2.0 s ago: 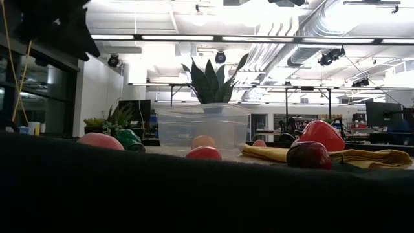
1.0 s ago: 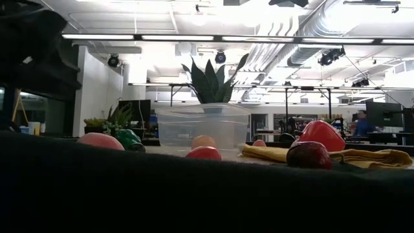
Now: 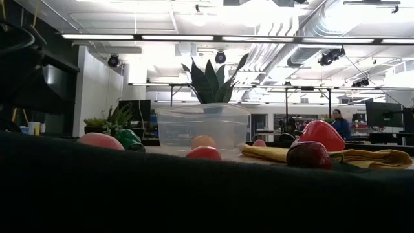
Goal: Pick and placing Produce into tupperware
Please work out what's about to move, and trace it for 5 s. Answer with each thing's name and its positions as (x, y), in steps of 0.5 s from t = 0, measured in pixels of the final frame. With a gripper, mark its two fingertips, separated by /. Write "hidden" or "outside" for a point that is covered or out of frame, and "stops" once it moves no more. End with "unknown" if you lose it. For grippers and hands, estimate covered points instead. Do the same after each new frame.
robot's left gripper: (69, 113)/(76, 112) (78, 111)/(86, 107) (74, 128)/(83, 125) (82, 122)/(96, 124) (90, 124)/(108, 126) (91, 129)/(108, 129) (101, 130)/(118, 134) (107, 132)/(123, 135) (115, 132)/(130, 136) (118, 133)/(131, 139) (125, 136)/(137, 141)

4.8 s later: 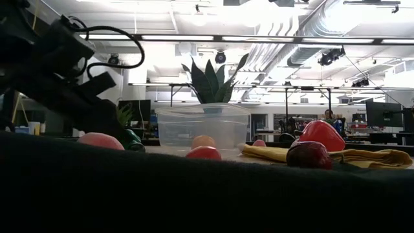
green bell pepper: (127, 140) (127, 140) (127, 140) (127, 140) (127, 140) (127, 140) (128, 140) (128, 140) (129, 140) (129, 140) (126, 127)
robot's left gripper: (123, 134)/(135, 140) (128, 137)/(138, 142) (129, 139)/(137, 143) (128, 141)/(134, 144) (127, 140)/(135, 145) (127, 140)/(137, 145) (138, 146)/(150, 152) (135, 148)/(147, 154) (132, 145)/(143, 151) (133, 148)/(141, 153) (131, 144)/(138, 148)

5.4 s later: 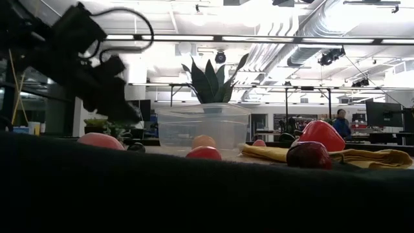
green bell pepper: (123, 113) (134, 137) (149, 141) stops
robot's left gripper: (134, 119)/(141, 119) (135, 83)/(138, 78) (127, 50)/(125, 40) outside outside (123, 12)/outside (119, 44)/(113, 26) (119, 64)/(119, 63) (124, 90)/(124, 90) (131, 107)/(131, 107) (138, 112)/(138, 112)
robot's right gripper: outside/(273, 4) outside/(271, 3) outside/(269, 1) outside outside outside outside outside stops

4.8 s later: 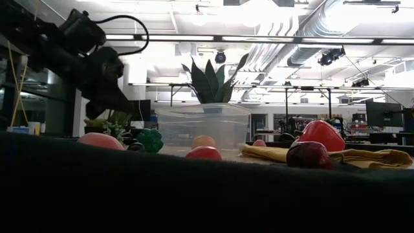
robot's left gripper: (135, 110)/(135, 110) (143, 121)/(143, 121) (157, 131)/(157, 131) (156, 135)/(156, 135) (155, 135)/(155, 135) (153, 139)/(153, 139) (153, 140)/(153, 140) (137, 146)/(137, 146) (133, 133)/(133, 133) (127, 109)/(127, 109) (132, 75)/(128, 71)

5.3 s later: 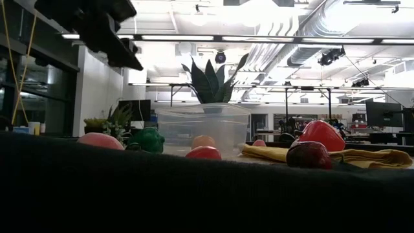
clear plastic tupperware: (203, 131) (203, 131) (203, 131) (203, 131) (203, 131) (203, 131) (203, 131) (203, 131) (206, 131) (209, 131) (212, 131)
robot's left gripper: (144, 71)/(136, 63) (143, 92)/(130, 83) (146, 111)/(133, 103) (149, 124)/(137, 117) (154, 127)/(143, 120) (156, 129)/(146, 122) (158, 129)/(148, 122) (159, 129)/(149, 122) (159, 128)/(149, 122) (158, 138)/(149, 133) (166, 143)/(157, 140)

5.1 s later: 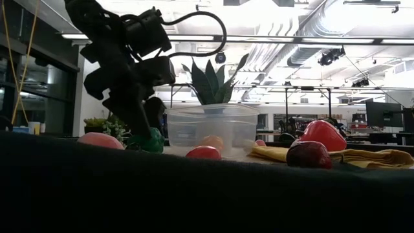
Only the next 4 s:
green bell pepper: (146, 141) (147, 141) (147, 140) (147, 131) (149, 107) (147, 79) (152, 58) (172, 18) (175, 41)
dark green chili pepper: (134, 149) (134, 149) (134, 148) (135, 139) (135, 114) (130, 85) (132, 65) (149, 28) (154, 45)
robot's left gripper: (166, 143)/(157, 140) (159, 151)/(148, 149) (157, 153)/(150, 151) (157, 153)/(150, 150) (159, 128)/(154, 121) (155, 94)/(150, 83) (163, 74)/(160, 60) (183, 33)/(181, 19) (184, 53)/(184, 43)

